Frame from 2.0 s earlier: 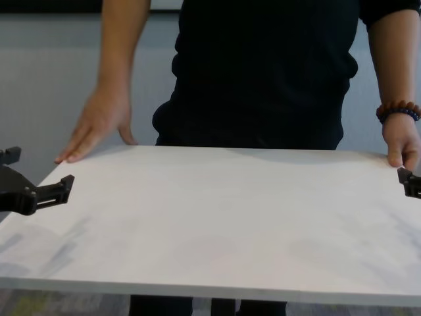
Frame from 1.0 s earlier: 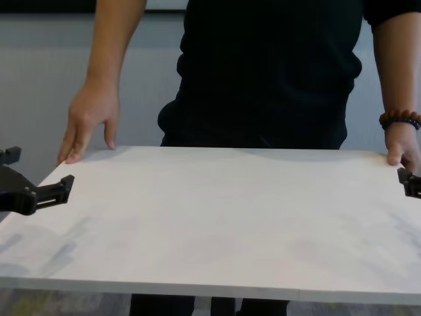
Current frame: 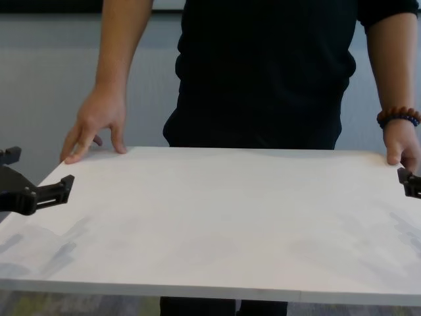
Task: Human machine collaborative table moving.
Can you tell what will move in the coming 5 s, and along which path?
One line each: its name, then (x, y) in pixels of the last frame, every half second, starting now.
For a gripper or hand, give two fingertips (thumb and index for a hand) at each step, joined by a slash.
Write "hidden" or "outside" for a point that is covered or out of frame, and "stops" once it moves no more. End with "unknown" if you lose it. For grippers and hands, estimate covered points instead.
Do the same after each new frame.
left gripper: (19, 151)/(72, 178) (19, 151)/(72, 178) (18, 147)/(71, 176) (13, 138)/(63, 180) (14, 176)/(50, 229) (15, 214)/(37, 277) (21, 247)/(32, 315) (47, 259)/(58, 315) (72, 271)/(84, 315) (69, 255)/(83, 315) (66, 248)/(82, 313)
right gripper: (420, 140)/(400, 170) (420, 140)/(400, 170) (420, 139)/(399, 171) (420, 142)/(394, 180) (420, 167)/(402, 211) (420, 192)/(411, 242) (420, 216)/(417, 272) (420, 235)/(417, 294) (420, 253)/(418, 315) (407, 253)/(399, 315) (402, 255)/(393, 315)
hand on the right: (392, 163)/(409, 172) (391, 162)/(410, 172) (390, 163)/(408, 171) (386, 163)/(405, 166) (381, 162)/(406, 169) (375, 162)/(407, 172) (371, 161)/(408, 174) stops

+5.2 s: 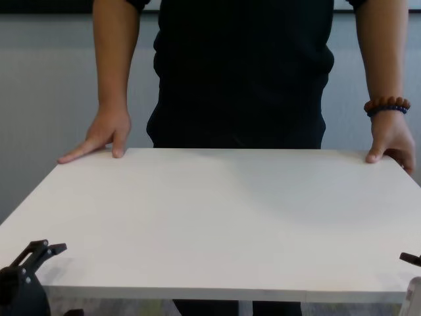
left gripper: (65, 247)/(81, 312) (68, 257)/(83, 315) (56, 241)/(73, 302) stops
right gripper: (401, 256)/(392, 315) (394, 254)/(386, 315) (388, 256)/(382, 315) (388, 256)/(382, 315) (387, 252)/(381, 315) (386, 249)/(380, 315) (377, 251)/(374, 315) (376, 251)/(373, 315) (377, 249)/(374, 314) (380, 243)/(374, 309) (381, 243)/(373, 310)
hand on the left: (118, 156)/(59, 161) (117, 156)/(59, 161) (117, 155)/(59, 161) (118, 155)/(59, 162) (118, 156)/(58, 163) (119, 156)/(57, 163) (86, 160)/(57, 164) (82, 161)/(62, 161) (83, 159)/(65, 160) (83, 159)/(61, 161) (79, 158)/(60, 162)
hand on the right: (370, 161)/(408, 172) (370, 161)/(412, 176) (370, 161)/(408, 173) (369, 161)/(405, 171) (369, 160)/(404, 170) (370, 159)/(403, 169) (372, 161)/(403, 169) (375, 162)/(400, 166) (382, 163)/(393, 160) (385, 162)/(393, 159) (389, 162)/(395, 159)

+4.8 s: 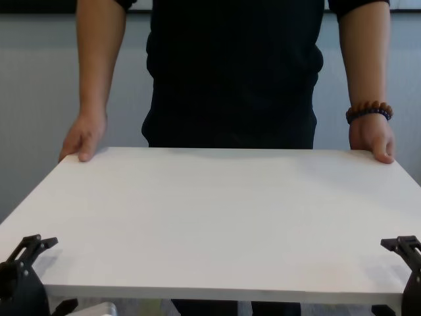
white table: (222, 223) (222, 223) (222, 223) (222, 224) (223, 224) (223, 224) (223, 224) (223, 224) (223, 224) (225, 223) (226, 213)
left gripper: (57, 240)/(76, 302) (57, 240)/(76, 302) (57, 241)/(76, 301) (59, 246)/(74, 296) (61, 252)/(70, 289) (62, 253)/(69, 287) (63, 255)/(69, 288) (63, 255)/(68, 288) (64, 256)/(69, 288) (68, 253)/(73, 286) (79, 238)/(83, 270)
right gripper: (382, 242)/(373, 309) (381, 245)/(374, 311) (380, 245)/(374, 311) (379, 248)/(374, 309) (378, 256)/(377, 302) (378, 263)/(379, 296) (378, 264)/(380, 295) (378, 264)/(380, 295) (378, 264)/(380, 295) (380, 261)/(382, 292) (381, 247)/(383, 277)
hand on the left: (84, 159)/(60, 162) (71, 156)/(60, 162) (58, 153)/(58, 162) (57, 152)/(58, 162) (57, 154)/(57, 162) (59, 155)/(56, 164) (63, 156)/(57, 164) (67, 156)/(57, 164) (70, 158)/(57, 164) (74, 158)/(59, 162) (80, 150)/(63, 154)
hand on the right: (388, 161)/(393, 159) (391, 163)/(399, 160) (412, 166)/(413, 174) (409, 169)/(415, 175) (408, 171)/(415, 175) (405, 171)/(413, 174) (403, 170)/(412, 174) (400, 168)/(411, 173) (397, 167)/(410, 172) (398, 164)/(411, 170) (398, 155)/(412, 161)

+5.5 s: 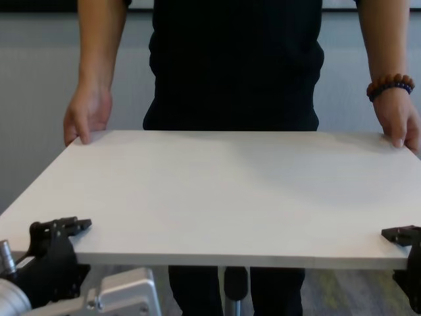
white table: (228, 203) (228, 194) (230, 190) (233, 185) (237, 182) stops
left gripper: (90, 223)/(94, 254) (97, 211)/(101, 241) (105, 209)/(108, 238) (112, 204)/(115, 233) (111, 197)/(115, 224) (113, 196)/(117, 223) (113, 193)/(117, 219) (111, 190)/(115, 216) stops
right gripper: (382, 232)/(385, 263) (376, 224)/(378, 254) (367, 222)/(370, 250) (362, 218)/(366, 246) (363, 210)/(367, 237) (363, 210)/(367, 237) (364, 209)/(366, 235) (362, 208)/(365, 234) (361, 207)/(364, 233) stops
hand on the left: (86, 142)/(67, 145) (92, 131)/(72, 136) (89, 128)/(76, 133) (94, 125)/(83, 130) (99, 129)/(90, 132) (104, 133)/(94, 135) stops
hand on the right: (398, 145)/(413, 153) (395, 139)/(410, 146) (393, 135)/(406, 143) (401, 132)/(407, 141) (402, 134)/(407, 141) (396, 139)/(404, 145) (394, 141)/(404, 147) (393, 143)/(403, 147) (390, 143)/(400, 147) stops

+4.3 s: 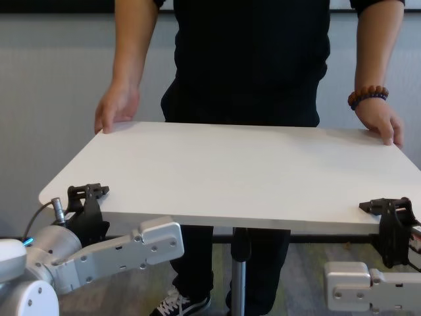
white table: (240, 180) (240, 181) (239, 181) (239, 181) (239, 181) (239, 181) (236, 183) (232, 186) (234, 186) (236, 186) (238, 186)
left gripper: (108, 189)/(112, 215) (109, 190)/(114, 216) (109, 190)/(115, 217) (109, 186)/(115, 219) (107, 181)/(116, 222) (107, 175)/(118, 225) (101, 177)/(115, 231) (93, 182)/(109, 241) (86, 162)/(117, 218) (80, 142)/(124, 195) (74, 121)/(132, 172)
right gripper: (360, 206)/(362, 232) (361, 205)/(363, 232) (361, 205)/(363, 231) (361, 204)/(363, 232) (360, 199)/(360, 233) (361, 192)/(359, 237) (363, 192)/(358, 244) (364, 198)/(356, 253) (369, 172)/(344, 227) (374, 147)/(332, 200) (378, 121)/(320, 174)
hand on the left: (107, 132)/(97, 134) (106, 133)/(96, 135) (106, 134)/(96, 136) (106, 134)/(96, 137) (107, 134)/(96, 137) (106, 134)/(95, 137) (102, 136)/(91, 138) (95, 138)/(84, 141) (94, 143)/(80, 145) (92, 147)/(77, 149) (90, 152)/(74, 153)
hand on the right: (388, 144)/(399, 147) (388, 144)/(399, 147) (388, 144)/(399, 147) (388, 144)/(399, 147) (388, 143)/(399, 147) (387, 142)/(398, 147) (384, 142)/(395, 147) (378, 143)/(390, 147) (385, 148)/(397, 151) (392, 153)/(404, 154) (399, 159)/(411, 158)

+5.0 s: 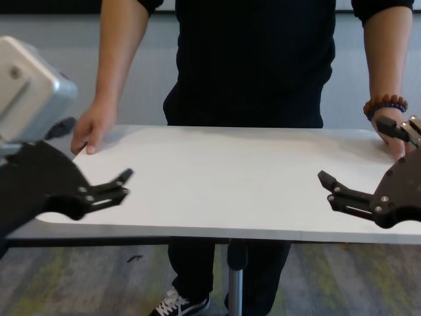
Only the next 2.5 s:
left gripper: (74, 121)/(132, 172) (16, 89)/(80, 144) (14, 88)/(77, 141) (12, 87)/(75, 137) (13, 85)/(76, 135) (13, 84)/(77, 134)
right gripper: (378, 121)/(320, 174) (368, 83)/(301, 140) (351, 82)/(287, 143) (335, 80)/(274, 146) (337, 79)/(276, 145) (338, 78)/(277, 144)
hand on the right: (399, 159)/(411, 158) (395, 151)/(408, 153) (388, 152)/(402, 154) (381, 153)/(397, 155) stops

